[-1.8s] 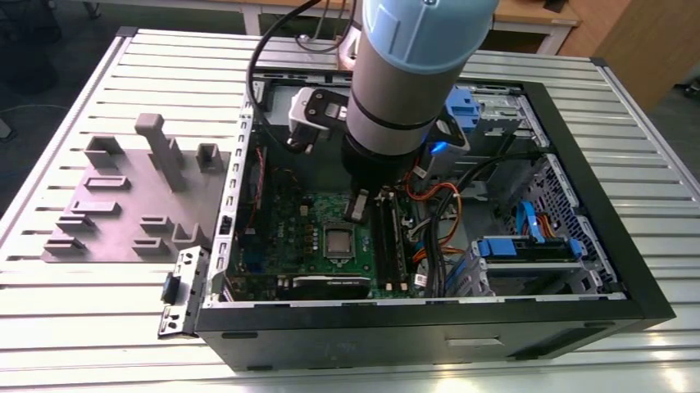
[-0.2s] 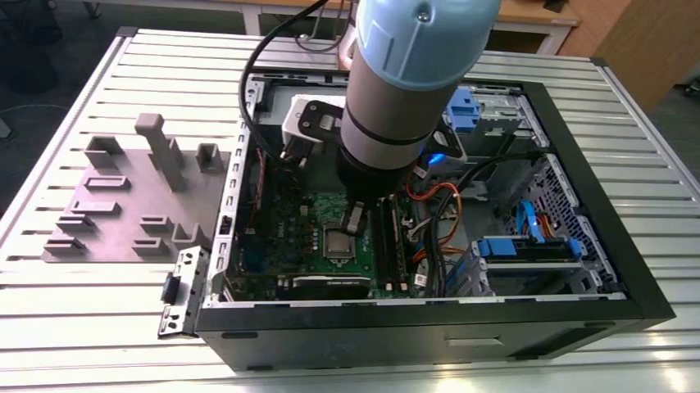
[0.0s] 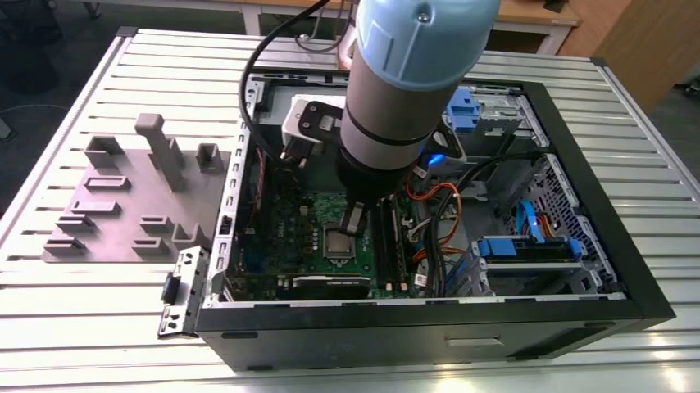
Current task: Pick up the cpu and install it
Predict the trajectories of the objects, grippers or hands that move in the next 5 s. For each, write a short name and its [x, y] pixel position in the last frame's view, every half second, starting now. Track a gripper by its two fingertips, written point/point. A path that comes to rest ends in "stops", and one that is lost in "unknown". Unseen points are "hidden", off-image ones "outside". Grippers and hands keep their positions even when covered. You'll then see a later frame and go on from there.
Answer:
gripper: [358, 217]/[358, 217] [357, 220]/[357, 221] [356, 222]/[356, 222] [355, 225]/[355, 225] [355, 228]/[355, 229] [355, 229]/[355, 230] stops

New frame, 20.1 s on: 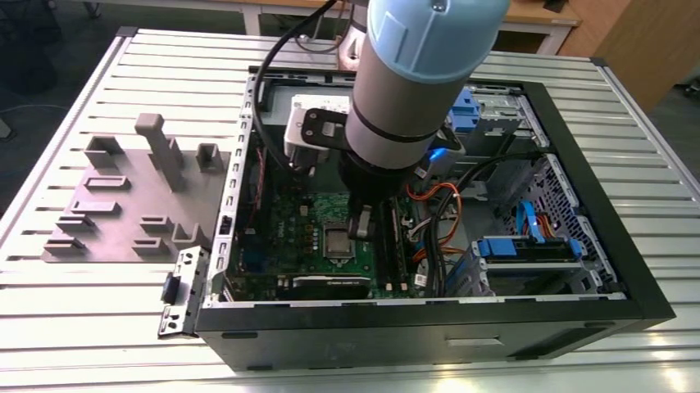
gripper: [358, 222]/[358, 223] [359, 220]/[359, 221] [360, 219]/[360, 219] [361, 219]/[361, 219] [360, 219]/[360, 219] [362, 214]/[362, 215] [364, 210]/[364, 210] [367, 205]/[367, 205] [368, 200]/[367, 201] [368, 195]/[368, 196] [369, 194]/[369, 194]

